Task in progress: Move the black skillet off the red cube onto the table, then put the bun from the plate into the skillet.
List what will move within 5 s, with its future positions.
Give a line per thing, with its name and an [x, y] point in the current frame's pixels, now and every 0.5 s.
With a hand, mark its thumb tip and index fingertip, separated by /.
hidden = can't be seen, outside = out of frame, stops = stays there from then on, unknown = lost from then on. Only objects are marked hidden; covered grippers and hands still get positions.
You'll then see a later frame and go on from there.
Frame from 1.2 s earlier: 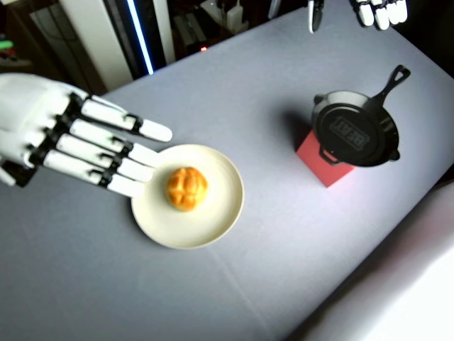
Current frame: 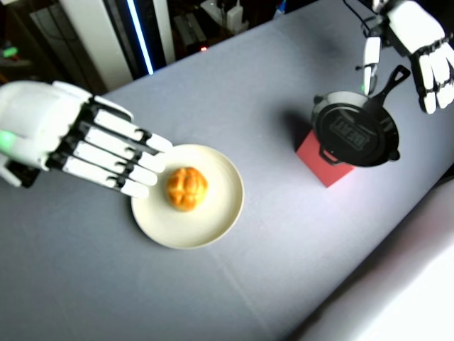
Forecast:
black skillet: [358, 125] [358, 125] [355, 125] [353, 124] [344, 104] [298, 71] [264, 61] [260, 76] [264, 95] [267, 108] [269, 110]
left robot hand: [131, 119]/[171, 148] [138, 121]/[180, 146] [139, 121]/[180, 147] [140, 121]/[180, 148] [142, 121]/[180, 149] [142, 123]/[178, 151] [142, 124]/[177, 152] stops
right robot hand: [367, 94]/[429, 112] [371, 99]/[394, 111] [366, 94]/[388, 106] [362, 89]/[382, 102] [354, 73]/[376, 85] [328, 50]/[346, 64] [305, 47]/[318, 63] [299, 54]/[310, 70] [296, 58]/[309, 73] [291, 58]/[311, 75] [284, 53]/[317, 76]

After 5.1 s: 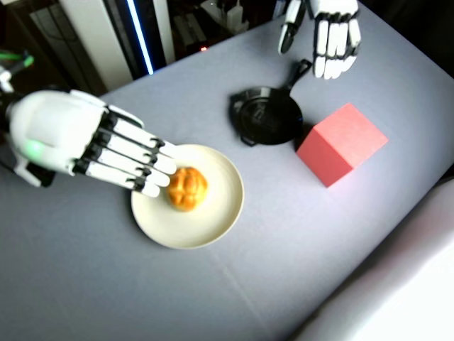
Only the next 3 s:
golden bun: [187, 188] [187, 188] hidden hidden [247, 110] [259, 111] [271, 112]
left robot hand: [143, 127]/[179, 153] [169, 152]/[200, 170] [182, 161]/[207, 175] [210, 126]/[236, 135] [242, 90]/[273, 93] [254, 85]/[293, 82] [266, 80]/[312, 70]
right robot hand: [282, 52]/[319, 76] [279, 32]/[341, 41] [280, 29]/[342, 30] [278, 25]/[345, 29] [279, 17]/[353, 25] [292, 11]/[362, 17] [306, 5]/[370, 9]

